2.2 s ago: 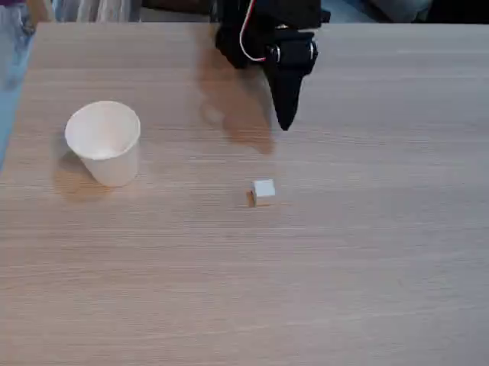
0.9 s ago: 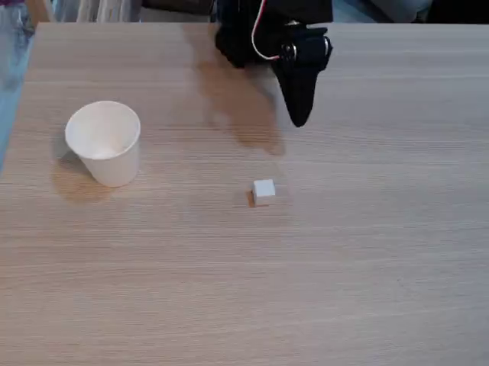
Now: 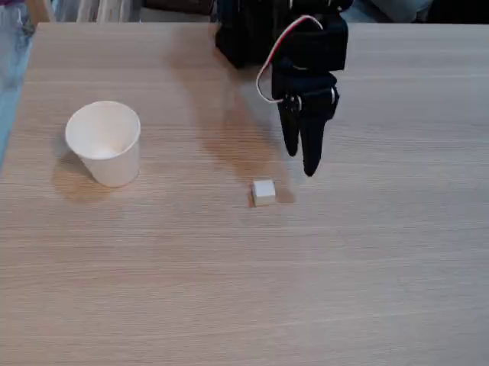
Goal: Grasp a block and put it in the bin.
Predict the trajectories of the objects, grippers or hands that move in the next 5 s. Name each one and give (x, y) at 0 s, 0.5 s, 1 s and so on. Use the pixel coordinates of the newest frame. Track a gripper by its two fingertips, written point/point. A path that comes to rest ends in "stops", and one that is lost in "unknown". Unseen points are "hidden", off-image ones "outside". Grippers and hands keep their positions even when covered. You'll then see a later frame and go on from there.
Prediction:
small white block: (264, 193) (264, 193) (264, 193) (264, 193) (264, 193) (264, 193) (264, 193) (264, 193) (256, 189) (237, 174) (186, 150)
gripper: (293, 158)/(310, 178) (263, 173)/(269, 192) (268, 172)/(276, 192) (275, 175)/(284, 194) (280, 174)/(291, 193) (279, 183)/(293, 204) (270, 184)/(282, 207) (257, 185)/(266, 204) (255, 186)/(260, 196) (231, 176)/(235, 185) (174, 142)/(176, 148)

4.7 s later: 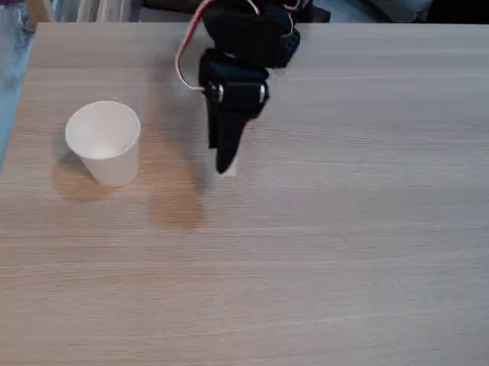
small white block: (226, 165) (159, 141) (115, 123) (106, 120) hidden hidden hidden hidden hidden hidden hidden
gripper: (215, 162)/(219, 171) (149, 134)/(150, 140) (101, 117)/(97, 121) (103, 118)/(99, 123) (103, 119)/(94, 130) (110, 127)/(107, 133) (147, 133)/(147, 133) (242, 135)/(242, 136) (265, 124)/(265, 124) stops

